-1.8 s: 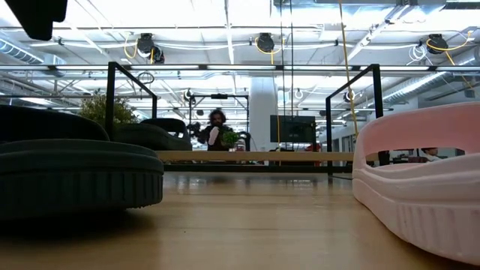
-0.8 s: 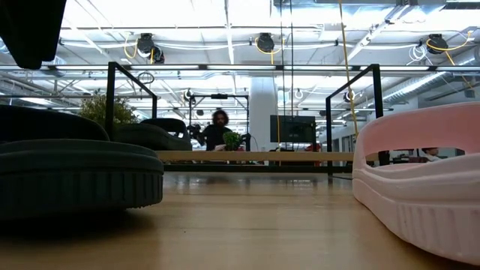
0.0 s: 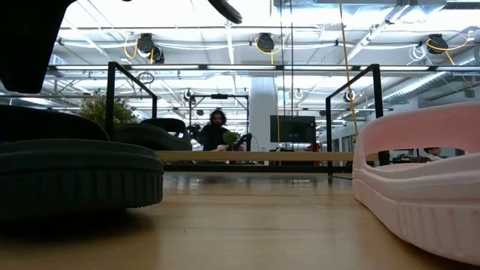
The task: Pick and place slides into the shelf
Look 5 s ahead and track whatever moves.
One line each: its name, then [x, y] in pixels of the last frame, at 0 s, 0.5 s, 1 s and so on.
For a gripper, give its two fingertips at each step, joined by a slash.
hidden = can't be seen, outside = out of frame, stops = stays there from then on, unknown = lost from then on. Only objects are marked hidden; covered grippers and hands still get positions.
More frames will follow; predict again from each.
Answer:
black slide sandal: [66, 165] [66, 165] [66, 165] [66, 164] [66, 163] [68, 165] [74, 168] [75, 169] [74, 167] [67, 147] [65, 102]
robot's left gripper: [17, 90]/[27, 92] [28, 96]/[38, 100] [32, 106]/[42, 114] [31, 113]/[40, 122] [37, 124]/[44, 136] [25, 136]/[30, 151] [24, 134]/[29, 148] [22, 132]/[26, 144] [29, 137]/[29, 138] [25, 135]/[25, 135] [7, 79]/[7, 79]

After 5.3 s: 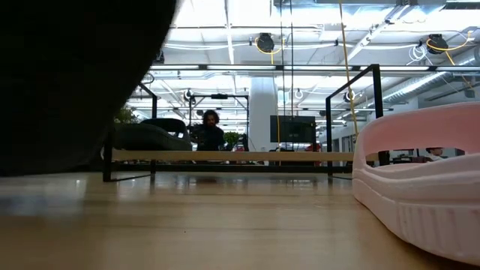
black slide sandal: [75, 75] [175, 43] [227, 33] [242, 40] [240, 57] [239, 66] [225, 63] [210, 95] [214, 106] [211, 108] [214, 113]
robot's left gripper: [28, 50]/[28, 50] outside outside [238, 32]/[238, 32] [238, 45]/[238, 45] [237, 50]/[237, 50] [224, 53]/[224, 53] [212, 81]/[212, 81] [217, 91]/[217, 91] [216, 93]/[216, 93] [216, 97]/[216, 97]

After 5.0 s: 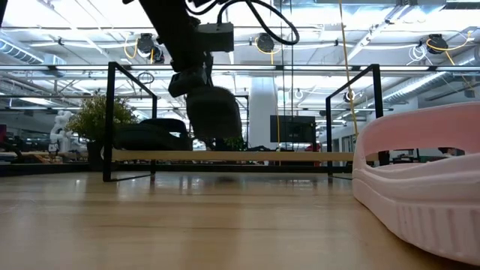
black slide sandal: [214, 113] [212, 118] [210, 123] [209, 128] [209, 128] [204, 132] stops
robot's left gripper: [216, 97]/[216, 97] [215, 102]/[215, 102] [212, 110]/[212, 110] [210, 113]/[210, 113] [209, 114]/[209, 114] [208, 117]/[208, 117] [207, 116]/[207, 118] [207, 113]/[206, 118] [207, 111]/[206, 118] [207, 111]/[206, 118] [207, 107]/[205, 115]

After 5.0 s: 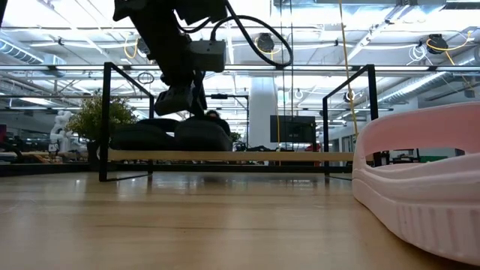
robot's left gripper: [207, 107]/[205, 115] [209, 102]/[207, 110] [209, 97]/[207, 105] [221, 58]/[221, 66] outside outside outside outside outside outside outside
robot's right gripper: outside outside outside outside outside outside outside outside outside outside/[478, 41] outside

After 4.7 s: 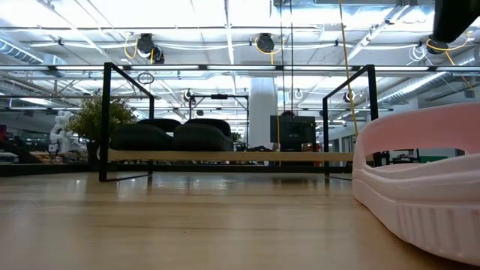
pink slide sandal: [427, 178] [427, 179] [427, 180] [430, 175] [425, 174] [424, 175] [423, 176] [400, 151] [344, 89] [287, 27] [273, 42]
robot's right gripper: outside/[465, 53] outside outside outside [462, 134]/[454, 132] [452, 147]/[448, 146] [453, 152]/[452, 151] [450, 128]/[450, 128] [408, 38]/[408, 38] outside [278, 31]/[278, 31]

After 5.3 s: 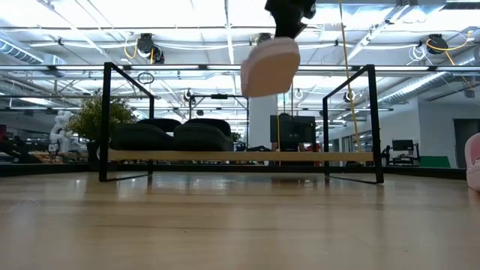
pink slide sandal: [270, 67] [261, 100] [260, 110] [260, 120] [259, 127] [257, 131] [257, 134] [256, 133] [255, 133] [252, 134] [251, 135]
robot's right gripper: [274, 54]/[274, 54] [269, 81]/[269, 81] [267, 93]/[267, 93] [267, 102]/[267, 102] [268, 108]/[268, 108] [265, 110]/[265, 110] [268, 118]/[268, 118] [262, 114]/[262, 114] [261, 114]/[261, 114] [263, 116]/[263, 116] [261, 119]/[263, 118]

